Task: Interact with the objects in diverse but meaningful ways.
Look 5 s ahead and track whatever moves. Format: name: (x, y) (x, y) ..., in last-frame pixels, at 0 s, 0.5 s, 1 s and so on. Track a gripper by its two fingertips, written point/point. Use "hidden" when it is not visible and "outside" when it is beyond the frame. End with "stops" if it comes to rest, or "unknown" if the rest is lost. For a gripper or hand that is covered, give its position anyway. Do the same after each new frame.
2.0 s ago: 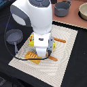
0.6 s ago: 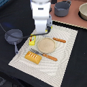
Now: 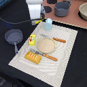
yellow cheese wedge: (38, 20) (28, 22) (20, 25) (15, 27) (15, 28) (16, 31) (15, 32) (14, 33) (13, 34) (13, 37) (13, 37)
gripper: (33, 21)/(32, 15) (25, 21)/(24, 15) (17, 26)/(15, 20) (10, 30)/(8, 24) (12, 29)/(9, 23) (14, 32)/(12, 26) (15, 34)/(13, 28) (13, 34)/(10, 28) (8, 36)/(6, 30) (7, 38)/(4, 29) (8, 35)/(5, 26)

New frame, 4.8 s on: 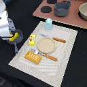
gripper: (7, 37)/(5, 28) (8, 33)/(5, 24) (8, 33)/(7, 24) (11, 31)/(13, 22) (13, 29)/(16, 21) (9, 31)/(15, 23) (6, 33)/(13, 25) (6, 35)/(13, 27) (5, 38)/(13, 30) (5, 41)/(13, 32) (6, 43)/(14, 35)

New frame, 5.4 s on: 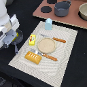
yellow cheese wedge: (13, 37) (13, 37) (13, 37) (13, 37) (15, 38) (15, 37) (16, 29) (17, 21) (22, 13) (27, 7) (31, 3)
gray frying pan: (14, 38) (14, 38) (14, 38) (14, 39) (15, 39) (15, 39) (17, 30) (18, 22) (24, 15) (30, 9) (34, 5)
gripper: (7, 44)/(14, 36) (7, 46)/(14, 38) (7, 46)/(13, 39) (9, 43)/(10, 42) (10, 43)/(10, 43) (10, 42)/(10, 42) (10, 34)/(10, 34) (13, 25)/(13, 25) (20, 17)/(20, 17) (28, 11)/(28, 11) (34, 7)/(34, 7)

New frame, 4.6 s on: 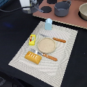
yellow cheese wedge: (28, 6) (32, 3) (35, 1) (39, 1) (41, 1) (44, 1) (46, 1) (49, 2) (49, 4) (46, 5) (45, 5)
gray frying pan: (31, 7) (34, 4) (38, 3) (41, 3) (43, 2) (45, 2) (47, 2) (50, 4) (49, 6) (47, 7) (46, 7)
gripper: (29, 10)/(29, 10) (35, 6)/(35, 6) (38, 5)/(38, 5) (39, 5)/(39, 5) (40, 5)/(40, 5) (42, 4)/(42, 4) (44, 4)/(44, 4) (46, 5)/(46, 5) (46, 7)/(46, 7) (44, 8)/(44, 8) (42, 8)/(42, 8)

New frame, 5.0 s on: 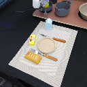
gripper: (42, 8)/(42, 8) (43, 9)/(43, 9) (43, 9)/(44, 8) (43, 5)/(47, 0) outside outside outside (47, 2)/outside (50, 6)/(53, 1) (54, 11)/(57, 5) (53, 12)/(57, 5)

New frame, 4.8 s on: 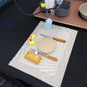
light blue milk carton: (49, 24) (49, 24) (49, 24) (49, 24) (49, 24) (49, 24) (49, 24) (52, 23) (55, 20) (52, 20) (47, 22)
gripper: (53, 12)/(57, 6) (53, 13)/(57, 7) (52, 18)/(54, 11) (51, 21)/(53, 15) (49, 24)/(51, 18) (48, 26)/(50, 19) (49, 25)/(50, 20) (51, 24)/(52, 20) (55, 19)/(57, 14) (52, 17)/(55, 13) (46, 20)/(50, 15)

